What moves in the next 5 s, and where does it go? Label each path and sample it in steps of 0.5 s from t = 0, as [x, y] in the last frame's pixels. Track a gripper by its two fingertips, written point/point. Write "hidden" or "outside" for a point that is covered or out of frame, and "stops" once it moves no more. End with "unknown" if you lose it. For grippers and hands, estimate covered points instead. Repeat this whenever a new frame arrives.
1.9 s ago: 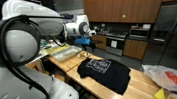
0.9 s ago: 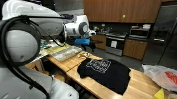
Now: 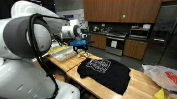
gripper: [86, 54]/[79, 54] [86, 55]/[79, 56] [85, 56]/[78, 57] [85, 58]/[79, 59] [86, 60]/[80, 62] [85, 62]/[80, 63] [85, 63]/[80, 64] [86, 63]/[81, 64] [84, 63]/[79, 64] [83, 67]/[78, 68] [82, 69]/[78, 69]

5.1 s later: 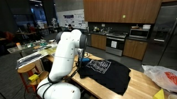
black t-shirt: [106, 73] [106, 73] [106, 73] [107, 73] [109, 73] [110, 72] [110, 72] [111, 73] [111, 72] stops
gripper: [82, 69]/[78, 69] [80, 69]/[79, 69] [79, 67]/[79, 67] [81, 60]/[80, 60] [86, 55]/[85, 55] [91, 52]/[91, 52] [96, 53]/[95, 52] [100, 55]/[99, 54] [101, 52]/[100, 52] [103, 53]/[102, 53] [104, 54]/[100, 54]

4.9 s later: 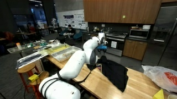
gripper: [104, 54]/[101, 54] [101, 54]/[96, 54] [99, 55]/[94, 55] [99, 56]/[94, 55] [95, 53]/[90, 54] [93, 54]/[88, 55] [93, 56]/[89, 56] [93, 59]/[88, 59] [92, 61]/[89, 61] [91, 59]/[91, 59] [92, 54]/[92, 54]

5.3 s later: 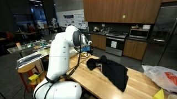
gripper: [93, 55]/[92, 55] [91, 59]/[87, 59] [91, 60]/[85, 59] [90, 60]/[85, 59] [92, 58]/[87, 57] [92, 58]/[87, 57] [91, 59]/[86, 57] [91, 59]/[87, 58] [92, 59]/[88, 57] [93, 60]/[89, 59] [92, 61]/[90, 60]

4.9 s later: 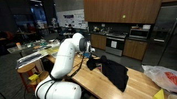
black t-shirt: [111, 71] [111, 71] [109, 70] [107, 69] [107, 68] [107, 68] [111, 70] [112, 71] stops
gripper: [92, 61]/[90, 60] [90, 61]/[90, 61] [86, 61]/[86, 61] [85, 58]/[85, 58] [90, 52]/[90, 52] [103, 47]/[103, 47] [114, 51]/[114, 50] [119, 59]/[119, 59] [118, 64]/[118, 63] [121, 64]/[119, 63] [122, 58]/[118, 56]

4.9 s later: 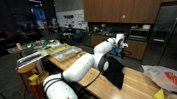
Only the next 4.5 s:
black t-shirt: [113, 71] [113, 71] [113, 71] [112, 73] [112, 74] [111, 76] [111, 76] [111, 76] [111, 74] [108, 71]
gripper: [122, 59]/[118, 57] [120, 58]/[115, 56] [115, 64]/[110, 61] [112, 67]/[106, 65] [110, 67]/[103, 65] [112, 65]/[106, 65] [115, 62]/[109, 62] [113, 63]/[107, 62] [108, 64]/[103, 62] [100, 61]/[95, 59]

